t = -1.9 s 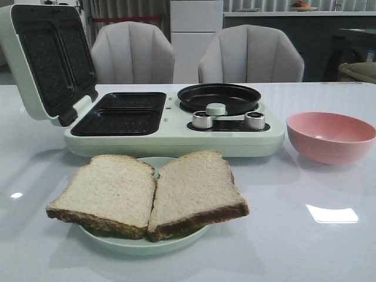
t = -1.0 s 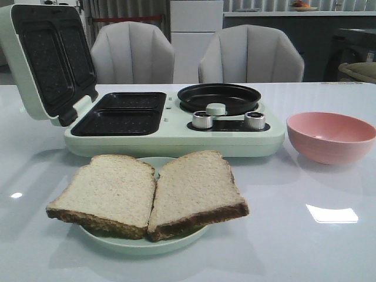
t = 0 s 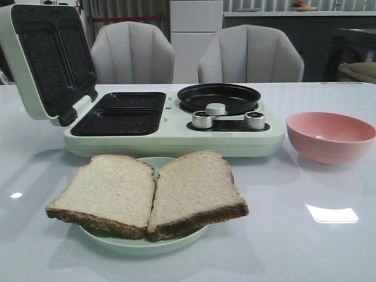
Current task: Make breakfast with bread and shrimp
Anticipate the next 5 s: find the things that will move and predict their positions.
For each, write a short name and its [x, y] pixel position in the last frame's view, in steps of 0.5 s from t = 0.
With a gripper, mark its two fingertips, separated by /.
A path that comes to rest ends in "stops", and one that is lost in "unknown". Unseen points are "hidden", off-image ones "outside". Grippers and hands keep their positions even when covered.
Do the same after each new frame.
bread slice: [106, 196] [106, 196] [106, 196] [106, 196] [106, 196] [106, 196] [105, 195] [104, 194] [96, 192] [96, 184] [102, 164]
bread slice: [195, 194] [195, 194] [195, 194] [195, 194] [195, 194] [195, 194] [195, 194] [192, 195] [182, 194] [187, 193] [187, 193]
robot's left gripper: outside outside outside outside [56, 158]/[43, 209] [73, 177]/[58, 225] [82, 182]/[65, 227] [82, 189]/[72, 212] [72, 180]/[67, 193] [73, 165]/[69, 178] [74, 124]/[72, 137]

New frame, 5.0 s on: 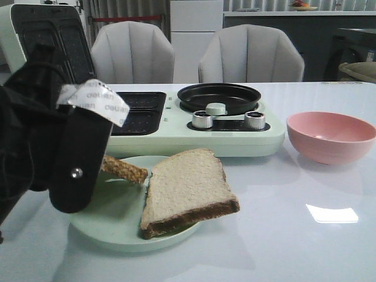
bread slice: [102, 166] [116, 121] [143, 44] [143, 47] [142, 55] [137, 71] [133, 85] [127, 97] stops
robot's left gripper: [74, 126]/[72, 140] [74, 69]/[74, 84] outside outside [112, 13]/[114, 22] [112, 40]/[113, 48] [114, 58]/[115, 65] [109, 82]/[110, 90] [107, 75]/[110, 94] [103, 54]/[113, 80] outside

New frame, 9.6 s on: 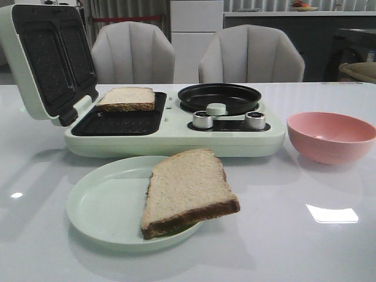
bread slice: [187, 193] [187, 193] [187, 193] [187, 193] [179, 187] [168, 138] [126, 62] [112, 90] [106, 104] [110, 112] [110, 112]
robot's right gripper: outside [371, 92]/outside [228, 123]/[255, 145] [201, 160]/[226, 179] [189, 167]/[202, 179] [179, 109]/[191, 123] [126, 24]/[138, 41] [121, 72]/[131, 84] [116, 76]/[130, 95] [130, 56]/[151, 71] [156, 22]/[181, 28]

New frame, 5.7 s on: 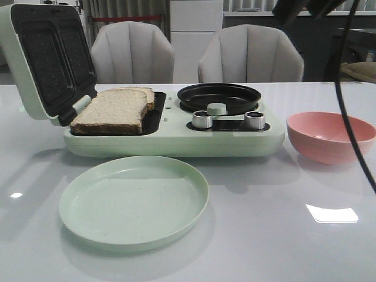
mint green sandwich maker lid: [48, 62] [48, 62] [48, 62] [48, 62] [48, 62] [48, 62] [48, 62] [50, 62] [73, 68] [97, 74] [117, 92]
robot's left gripper: outside outside outside outside outside outside outside outside [18, 17]/outside [90, 15]/outside [142, 56]/[156, 41]
robot's right gripper: [279, 4]/[310, 0] outside outside stops

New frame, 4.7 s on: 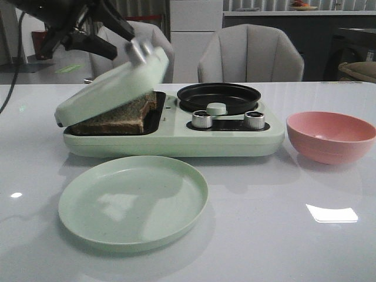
robot's left gripper: [115, 32]/[127, 14] [141, 58]/[155, 44] outside outside stops

